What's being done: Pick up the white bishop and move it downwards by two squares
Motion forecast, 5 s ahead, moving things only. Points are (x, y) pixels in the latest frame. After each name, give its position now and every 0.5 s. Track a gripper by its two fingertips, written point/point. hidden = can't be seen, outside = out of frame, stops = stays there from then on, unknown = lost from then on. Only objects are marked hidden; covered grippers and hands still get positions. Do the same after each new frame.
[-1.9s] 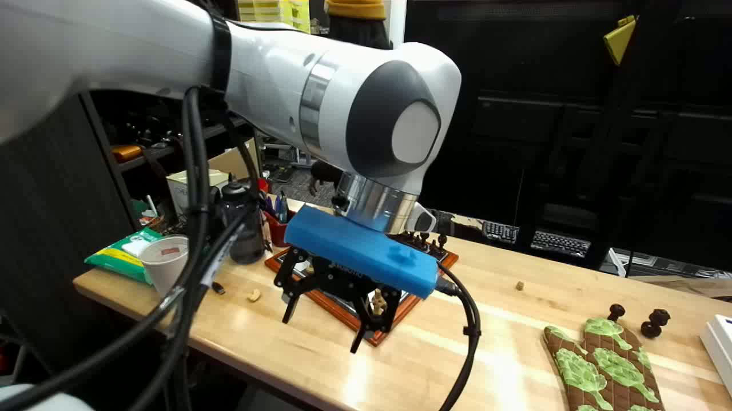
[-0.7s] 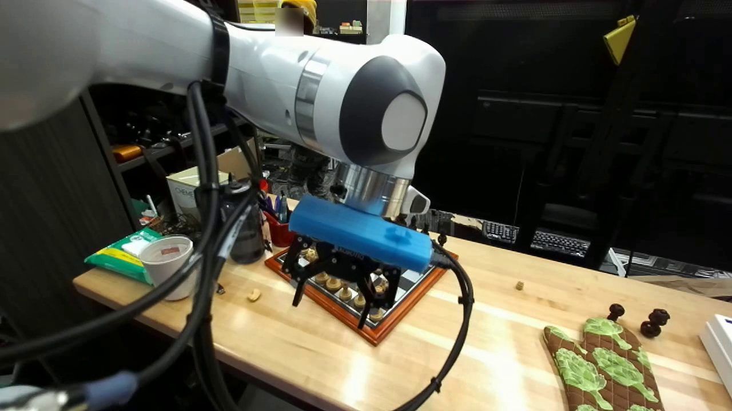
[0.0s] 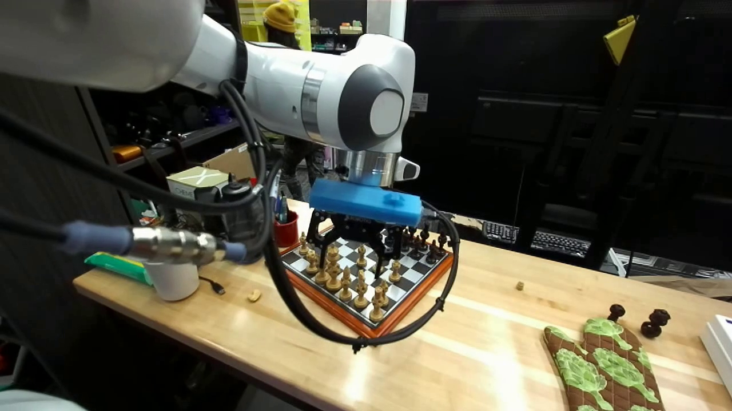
white wooden bishop: (396, 272) (396, 272) (396, 272) (396, 272) (396, 272) (396, 272) (396, 272) (396, 272) (396, 272) (388, 273) (377, 277)
gripper: (375, 277)/(326, 268) (381, 271)/(334, 263) (397, 250)/(356, 243) (399, 253)/(359, 245) (408, 258)/(368, 250) (412, 264)/(380, 257) (401, 267)/(386, 263) (406, 269)/(389, 264) (402, 269)/(395, 267) (393, 268)/(388, 266) (381, 272)/(377, 271)

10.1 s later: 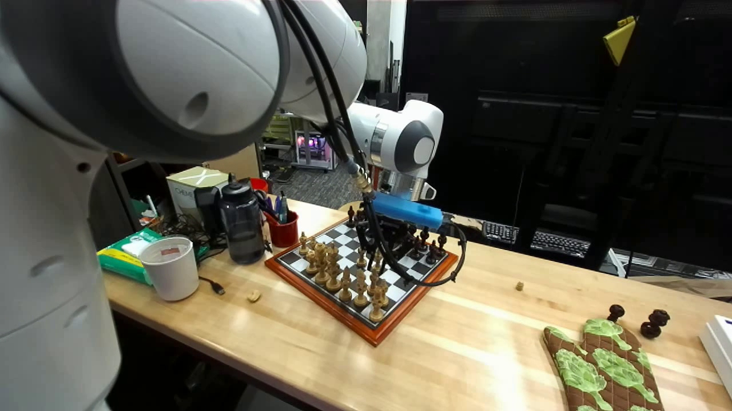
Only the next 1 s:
gripper: (380, 273)/(370, 270) (391, 254)/(365, 249) (384, 243)/(342, 235)

